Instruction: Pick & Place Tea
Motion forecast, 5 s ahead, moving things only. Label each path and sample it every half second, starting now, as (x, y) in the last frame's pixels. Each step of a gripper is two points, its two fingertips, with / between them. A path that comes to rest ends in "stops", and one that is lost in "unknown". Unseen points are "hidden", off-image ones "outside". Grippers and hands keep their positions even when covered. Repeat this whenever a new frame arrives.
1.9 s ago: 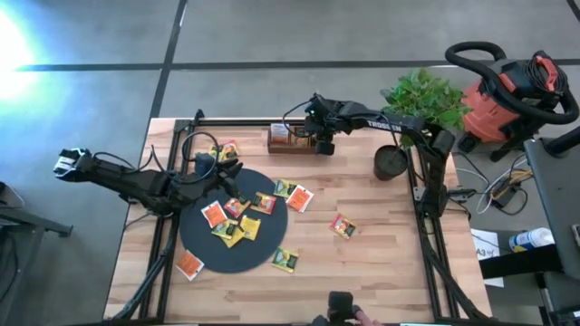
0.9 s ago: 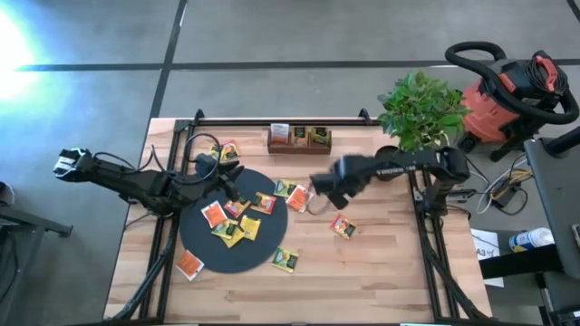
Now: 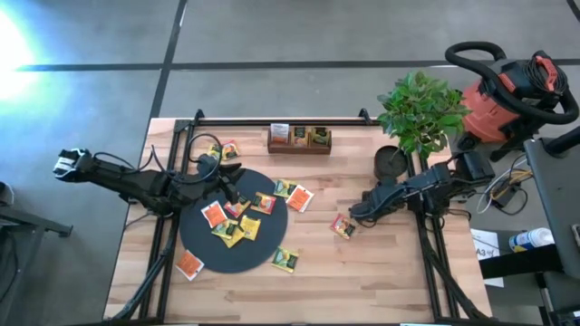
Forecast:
potted plant: (419, 120) (417, 114) (416, 109) stops
robot's left gripper: (242, 164)/(245, 168) (241, 162)/(245, 165) (241, 161)/(245, 165) (241, 162)/(245, 165) (247, 181)/(250, 185) (263, 219)/(264, 224) (274, 248)/(275, 254) (280, 249)/(282, 255) (281, 257)/(282, 262) stops
robot's right gripper: (391, 198)/(394, 198) (388, 178)/(391, 178) (387, 168)/(391, 168) (374, 193)/(376, 192) (327, 206)/(331, 203) (312, 246)/(315, 239) (307, 271)/(310, 263) (300, 269)/(304, 261) (297, 272)/(302, 264) (299, 266)/(305, 260) (289, 269)/(295, 264)

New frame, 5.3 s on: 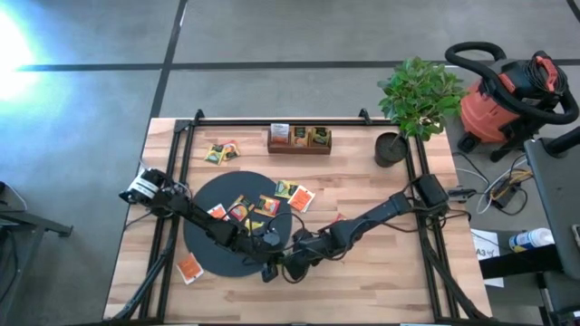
green tea packet: hidden hidden (292, 257) (294, 258) (295, 258) (297, 252) (301, 242) (303, 236) stops
robot's left gripper: (282, 258)/(284, 264) (283, 258)/(285, 264) (289, 258)/(290, 264) (291, 260)/(292, 266) (291, 260)/(292, 266) (291, 258)/(293, 264) (293, 241)/(295, 247) (295, 228)/(297, 234) (296, 234)/(298, 240) stops
robot's right gripper: (295, 268)/(300, 264) (298, 258)/(305, 253) (305, 253)/(313, 248) (304, 258)/(312, 255) (306, 261)/(310, 259) (309, 258)/(309, 258) (313, 241)/(313, 241) (309, 236)/(309, 236) stops

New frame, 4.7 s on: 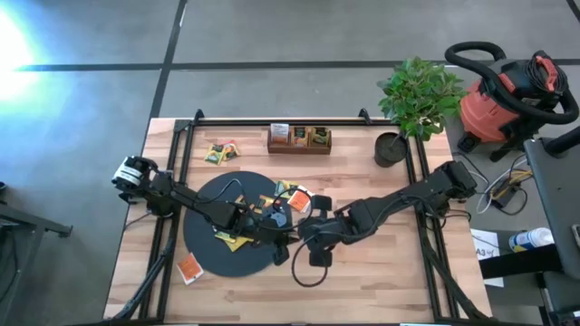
green tea packet: (304, 235) (304, 235) (304, 234) (307, 232) (310, 228) (311, 219) (311, 213) (309, 211) (305, 209) (312, 220) (310, 226)
robot's left gripper: (299, 235)/(300, 241) (300, 235)/(301, 238) (300, 236)/(300, 236) (303, 229)/(303, 230) (312, 227)/(312, 228) (312, 217)/(312, 218) (313, 213)/(313, 214) (312, 216)/(312, 217) (312, 216)/(311, 221) (303, 206)/(304, 212) (308, 216)/(307, 223)
robot's right gripper: (305, 232)/(305, 232) (306, 234)/(306, 234) (305, 233)/(306, 230) (309, 228)/(314, 215) (323, 225)/(329, 214) (322, 224)/(328, 212) (315, 222)/(319, 211) (316, 212)/(316, 211) (316, 210)/(316, 210) (321, 221)/(321, 221) (319, 226)/(319, 226)

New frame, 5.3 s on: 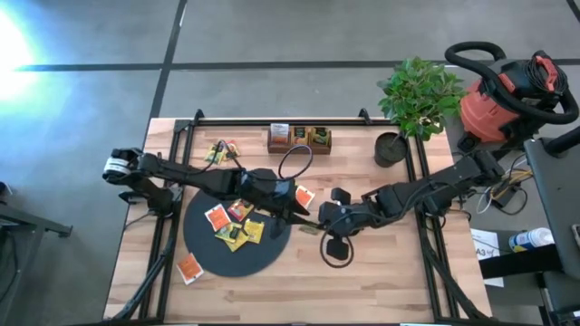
green tea packet: (310, 229) (308, 229) (308, 220) (308, 212) (318, 165) (324, 139) stops
robot's left gripper: (309, 216)/(308, 223) (313, 218)/(312, 225) (310, 222)/(309, 225) (311, 210)/(311, 210) (321, 159)/(321, 159) (327, 133)/(327, 133) (321, 128)/(321, 128) (318, 132)/(318, 132) (321, 135)/(321, 135) stops
robot's right gripper: (319, 228)/(319, 228) (317, 228)/(317, 228) (316, 224)/(316, 224) (323, 212)/(324, 209) (345, 222)/(350, 214) (353, 211)/(357, 206) (357, 205)/(362, 200) (356, 197)/(360, 193) (356, 195)/(360, 191) stops

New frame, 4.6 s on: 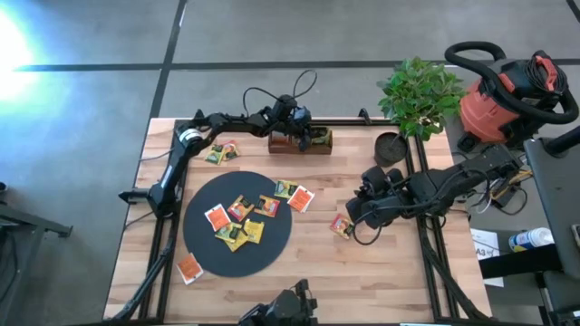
robot's left gripper: (321, 133)/(321, 135) (320, 129)/(321, 133) (319, 162)/(318, 167) (331, 218)/(329, 224) (337, 224)/(335, 230) (335, 225)/(335, 231) (338, 226)/(338, 232) (343, 229)/(343, 234) (346, 227)/(346, 233) (329, 209)/(330, 216) (286, 202)/(289, 208)
robot's right gripper: (356, 192)/(360, 189) (356, 192)/(360, 189) (363, 207)/(368, 204) (375, 237)/(379, 236) (367, 233)/(371, 233) (362, 228)/(365, 228) (357, 228)/(362, 229) (354, 227)/(360, 228) (357, 230)/(358, 230) (352, 228)/(352, 228) (324, 177)/(324, 177)

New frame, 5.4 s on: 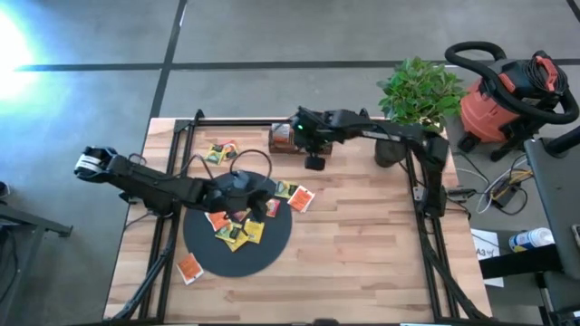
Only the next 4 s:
robot's left gripper: (268, 192)/(272, 196) (262, 180)/(267, 183) (262, 179)/(266, 182) (262, 180)/(266, 183) (262, 180)/(266, 183) (262, 182)/(266, 185) (247, 202)/(251, 206) (278, 201)/(280, 207) (295, 208)/(297, 213)
robot's right gripper: (308, 147)/(308, 147) (304, 133)/(304, 133) (305, 138)/(305, 138) (299, 140)/(299, 140) (296, 136)/(296, 134) (297, 131)/(297, 123) (301, 166)/(302, 160) (311, 197)/(313, 192) (314, 196)/(318, 193)

